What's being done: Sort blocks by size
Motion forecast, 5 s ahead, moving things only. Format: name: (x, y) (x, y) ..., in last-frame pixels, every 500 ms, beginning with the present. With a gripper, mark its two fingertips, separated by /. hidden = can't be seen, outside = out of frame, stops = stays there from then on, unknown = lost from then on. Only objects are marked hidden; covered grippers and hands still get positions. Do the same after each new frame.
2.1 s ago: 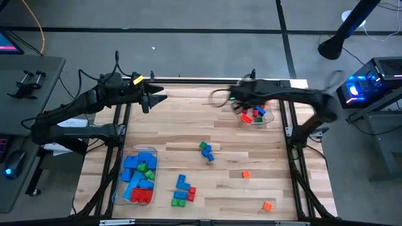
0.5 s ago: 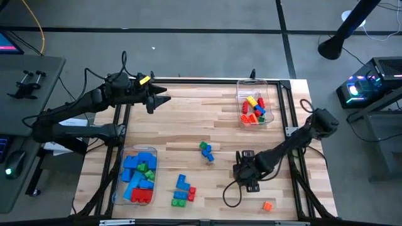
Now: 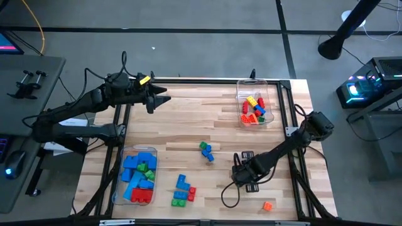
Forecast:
robot's right gripper: (246, 177)/(245, 170) (246, 135)/(248, 129) (250, 110)/(260, 105) (217, 137)/(226, 129) (208, 159)/(217, 148) (213, 158)/(217, 154) (244, 114)/(244, 114) (219, 130)/(221, 129) (210, 156)/(215, 148) (211, 157)/(218, 150) (220, 146)/(222, 143)

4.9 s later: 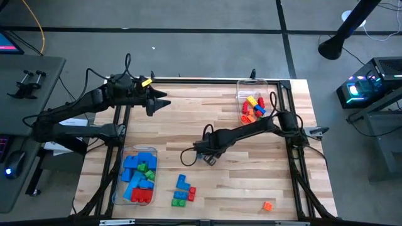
robot's left gripper: (167, 95)/(170, 102) (167, 95)/(171, 101) (183, 101)/(184, 107) (176, 163)/(176, 175) (172, 188)/(169, 202) (179, 207)/(174, 221) (183, 200)/(180, 214) (185, 196)/(183, 209) (184, 195)/(183, 208) (190, 184)/(188, 196) (181, 194)/(179, 206)
robot's right gripper: (217, 151)/(219, 148) (251, 106)/(255, 104) (250, 101)/(261, 98) (246, 100)/(255, 95) (238, 115)/(246, 112) (238, 126)/(246, 122) stops

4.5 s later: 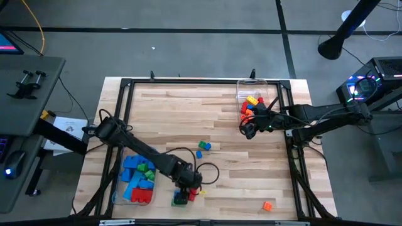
large green block: (178, 203) (179, 202) (179, 202) (179, 202) hidden hidden hidden hidden (174, 185) (140, 178) hidden
blue rectangular block: (180, 195) hidden hidden hidden hidden hidden (187, 180) stops
robot's left gripper: (190, 184)/(188, 196) (181, 194)/(179, 206) (184, 195)/(182, 208) (182, 197)/(180, 210) (187, 183)/(186, 196) (185, 186)/(186, 199) (181, 184)/(183, 197) (179, 187)/(181, 196) (175, 180)/(177, 184) (131, 184)/(134, 188) (141, 186)/(148, 195)
robot's right gripper: (240, 127)/(248, 121) (240, 127)/(248, 121) (240, 127)/(248, 121) (240, 127)/(248, 121) (240, 127)/(248, 121) (240, 126)/(248, 120) (238, 128)/(246, 122) (240, 132)/(248, 126) (244, 131)/(251, 125) (244, 130)/(251, 124) (239, 142)/(243, 135)

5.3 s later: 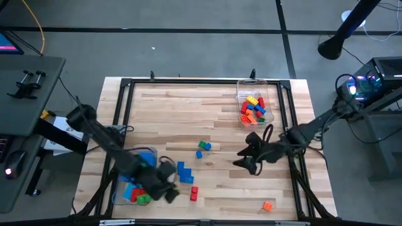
large red block: (194, 193) hidden hidden (200, 187) (157, 178) (142, 180) (139, 183) hidden (134, 176) stops
robot's left gripper: (171, 185)/(178, 193) (192, 187)/(203, 192) (189, 197)/(201, 201) (193, 191)/(197, 193) (154, 174)/(157, 176) (127, 188)/(135, 192) (138, 183)/(145, 192) (155, 168)/(160, 177) (157, 166)/(162, 175) stops
robot's right gripper: (234, 162)/(238, 154) (246, 153)/(252, 145) (252, 149)/(258, 140) (253, 149)/(258, 139) (251, 147)/(257, 138) (244, 147)/(250, 141) (223, 148)/(229, 143) (208, 143)/(218, 141) (207, 146)/(217, 145) (204, 143)/(213, 144) (205, 149)/(213, 149)

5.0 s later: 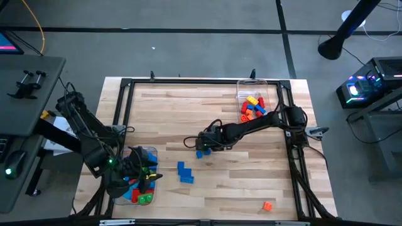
robot's left gripper: (158, 164)/(162, 175) (158, 164)/(162, 175) (158, 164)/(162, 174) (160, 162)/(166, 171) (186, 136)/(192, 141) (197, 118)/(200, 124) (184, 101)/(184, 110) (187, 105)/(188, 112) (190, 109)/(191, 116) (191, 109)/(191, 115) (191, 106)/(191, 113)
robot's right gripper: (205, 149)/(213, 149) (211, 149)/(215, 148) (226, 136)/(229, 135) (226, 139)/(235, 136) (225, 139)/(235, 137) (220, 135)/(230, 131) (211, 127)/(220, 125) (217, 129)/(225, 123) (216, 130)/(224, 124) (217, 132)/(224, 125) (216, 127)/(219, 124)

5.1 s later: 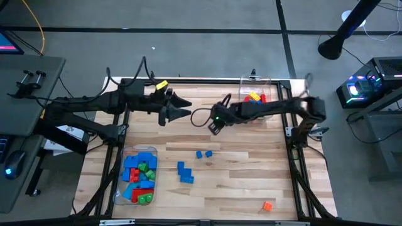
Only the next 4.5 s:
robot's left gripper: (192, 105)/(191, 112) (199, 110)/(199, 120) (206, 119)/(204, 129) (202, 108)/(201, 118) stops
robot's right gripper: (215, 122)/(219, 119) (252, 103)/(256, 102) (249, 105)/(261, 101) (249, 158)/(259, 154) (264, 213)/(278, 210) (265, 208)/(278, 204) (261, 212)/(271, 203) (263, 210)/(271, 200) (263, 208)/(273, 199) (264, 206)/(274, 199)

